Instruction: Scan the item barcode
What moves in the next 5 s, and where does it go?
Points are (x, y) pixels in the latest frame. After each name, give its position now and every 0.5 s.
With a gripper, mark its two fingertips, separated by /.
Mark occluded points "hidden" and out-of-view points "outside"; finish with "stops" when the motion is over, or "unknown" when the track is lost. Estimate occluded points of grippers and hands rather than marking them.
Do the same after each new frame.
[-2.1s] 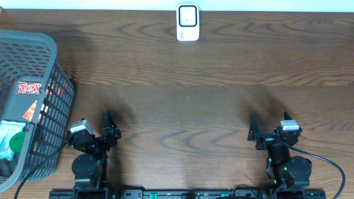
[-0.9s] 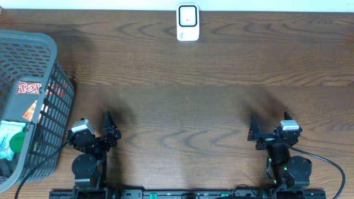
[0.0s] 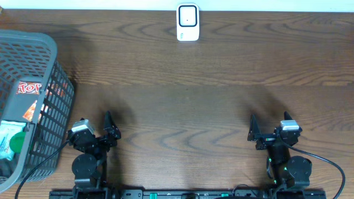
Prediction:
left gripper: (82, 118)/(108, 111) (96, 116)/(121, 114) (114, 107)/(138, 112) (130, 93)/(144, 98) (86, 73)/(98, 83) outside outside (13, 127)/(24, 122) (13, 136)/(25, 127) (14, 142)/(27, 132) (14, 144)/(27, 133)

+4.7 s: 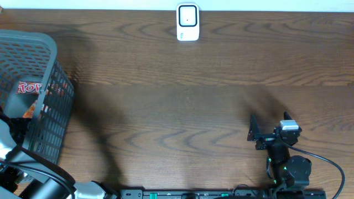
green-lidded jar: hidden hidden hidden (21, 137) (20, 137) hidden hidden hidden (19, 132) (46, 94) (82, 50)
left gripper: (14, 144)/(28, 133) (13, 144)/(27, 133) outside outside (7, 128)/(20, 117) (10, 133)/(24, 123) (13, 138)/(27, 129) (12, 137)/(27, 128) (11, 135)/(25, 125) (38, 94)/(55, 92) (74, 46)/(93, 54)

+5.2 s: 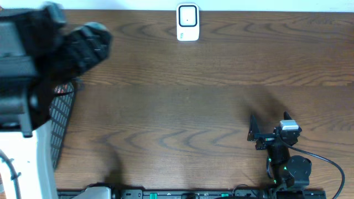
green-lidded jar: (96, 33) hidden (174, 93) (187, 97) (188, 99) (185, 101) stops
left gripper: (88, 27)/(108, 39) (159, 55)/(172, 67) (168, 101)/(185, 90) (180, 106)/(198, 95) (179, 106)/(198, 94) (171, 104)/(194, 88) (62, 45)/(81, 52) (8, 80)/(19, 83) (20, 109)/(34, 102) (25, 114)/(38, 105) (26, 116)/(38, 106)

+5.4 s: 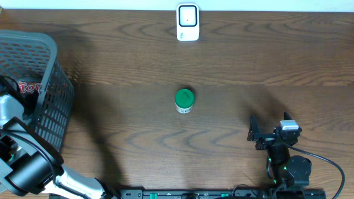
small orange packet: hidden hidden hidden (43, 34) hidden (151, 104) (156, 110) stops
left gripper: (27, 117)/(38, 107) (24, 116)/(36, 106) (6, 102)/(15, 93) (29, 46)/(48, 53) (121, 51)/(132, 67) (140, 98)/(160, 98) (135, 96)/(164, 96) (128, 27)/(138, 50) outside outside (15, 111)/(28, 101)

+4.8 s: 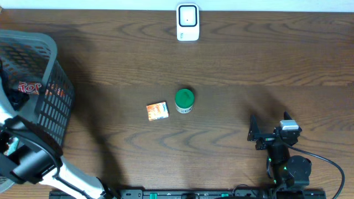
light teal wipes pack: (8, 144) (8, 144) (8, 144) (7, 152) (7, 156) (7, 137) (25, 86) (92, 48) (148, 70) (204, 91) (231, 104)
left gripper: (14, 108)/(28, 98) (15, 114)/(29, 105) (10, 127)/(25, 123) (7, 136)/(19, 135) (7, 141)/(14, 141) (6, 123)/(14, 122) (21, 79)/(30, 78) (92, 44)/(98, 51) (149, 63)/(152, 71) (206, 82)/(206, 92) (225, 96)/(232, 103)

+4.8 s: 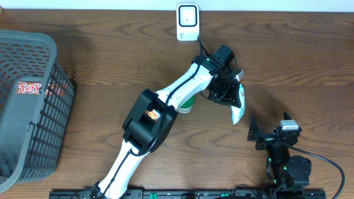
green-lidded jar: (185, 101) (179, 101) (175, 101) stops
light teal wipes pack: (238, 104) (221, 104) stops
grey plastic basket: (30, 105) (30, 105) (30, 105) (30, 105) (30, 105) (30, 105) (30, 104) (30, 103) (30, 101) (30, 99) (30, 97)
left gripper: (241, 93)/(239, 104) (201, 101)/(222, 102) (221, 68)/(221, 85) (87, 43)/(96, 61) (11, 64)/(19, 67) (14, 68)/(24, 67) (22, 79)/(32, 74) (29, 89)/(40, 82) (31, 90)/(42, 81) (31, 88)/(42, 79) (32, 86)/(41, 78)

